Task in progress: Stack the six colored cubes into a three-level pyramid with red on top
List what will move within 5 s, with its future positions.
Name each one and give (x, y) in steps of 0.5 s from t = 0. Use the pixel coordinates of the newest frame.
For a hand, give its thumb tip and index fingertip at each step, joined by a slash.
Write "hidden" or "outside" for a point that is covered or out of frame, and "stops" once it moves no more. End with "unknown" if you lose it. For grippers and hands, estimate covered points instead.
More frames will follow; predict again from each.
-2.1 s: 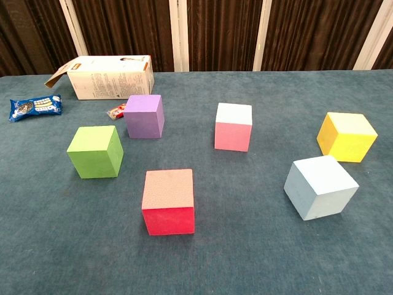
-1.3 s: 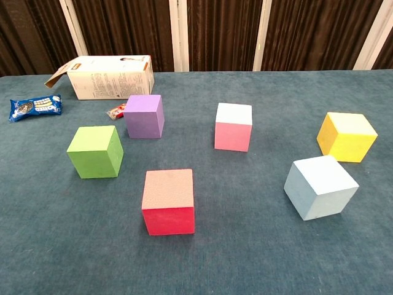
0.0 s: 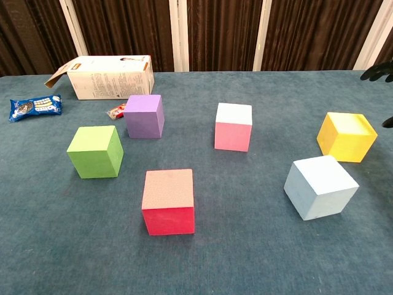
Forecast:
yellow cube: (346, 137) (346, 137) (346, 137) (346, 137) (345, 136) (340, 135) (317, 128) (289, 127) (281, 127) (277, 127) (274, 126)
right robot hand: (383, 125)/(362, 79) (368, 140)/(351, 97) (359, 142)/(344, 106) (353, 142)/(341, 113) (350, 140)/(341, 114) (342, 139)/(336, 112) (320, 131)/(314, 105) (290, 131)/(285, 105) (281, 130)/(277, 104) (277, 131)/(274, 106) (273, 130)/(272, 105)

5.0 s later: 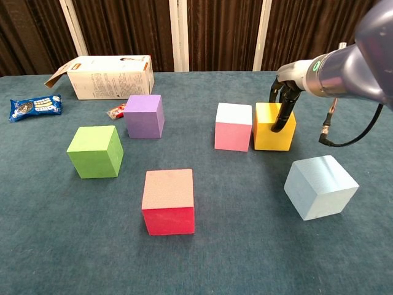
right robot hand: (273, 130)/(271, 104) (269, 132)/(268, 106) (267, 133)/(267, 107) (268, 133)/(267, 107) (268, 134)/(267, 107) (270, 136)/(264, 103) (290, 134)/(278, 86) (350, 96)/(338, 36) outside outside outside

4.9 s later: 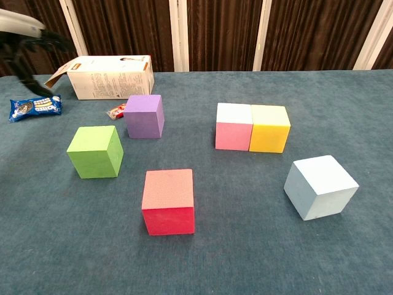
purple cube: (144, 116) (144, 116) (144, 116) (144, 116) (144, 116) (144, 116) (152, 109) (167, 105) (178, 110) (188, 117) (195, 119)
left robot hand: (51, 95)/(71, 50) (112, 114)/(126, 76) (128, 121)/(142, 88) (139, 119)/(151, 89) (142, 121)/(153, 96) (143, 120)/(152, 95) (149, 113)/(159, 88) (164, 108)/(176, 82) (176, 113)/(187, 87) (186, 121)/(197, 94) (195, 123)/(204, 97)

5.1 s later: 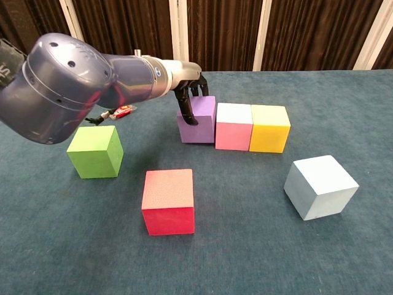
left robot hand: (196, 124)/(206, 97) (199, 126)/(208, 100) (198, 128)/(208, 102) (199, 128)/(209, 102) (200, 130)/(209, 103) (199, 127)/(210, 93) (191, 86)/(205, 40) outside outside outside outside
right robot hand: outside outside outside outside outside outside outside outside (392, 194)/(379, 115) (381, 200)/(346, 120) (357, 202)/(312, 132)

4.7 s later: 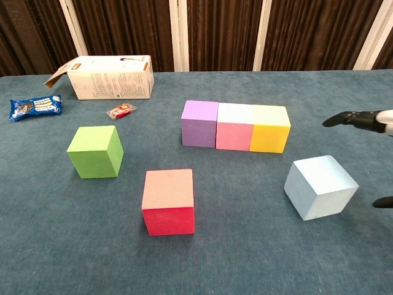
light blue cube: (320, 187) (320, 186) (320, 186) (321, 184) (323, 186) (323, 186) (323, 186) (324, 186) (329, 180) (341, 151) (319, 101)
right robot hand: (373, 205)/(324, 124) (345, 201)/(304, 137) (324, 197)/(291, 148) (329, 196)/(298, 153) (339, 201)/(300, 145) (341, 202)/(297, 143) (341, 204)/(299, 153) (340, 203)/(306, 160) (342, 195)/(312, 153) (353, 163)/(327, 123) (325, 107)/(309, 71)

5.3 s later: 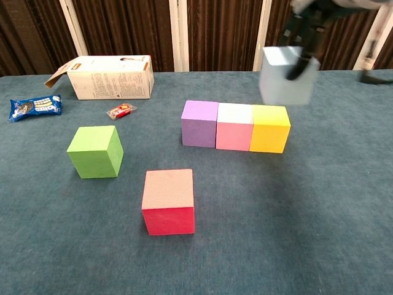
light blue cube: (288, 75) (253, 79) (250, 88) (253, 92) (253, 94) (252, 96) (254, 96) stops
right robot hand: (289, 77)/(281, 47) (252, 82)/(249, 52) (249, 90)/(247, 61) (252, 94)/(250, 65) (252, 97)/(250, 68) (252, 98)/(249, 69) (253, 100)/(250, 71) (254, 101)/(251, 72) (255, 101)/(251, 73) stops

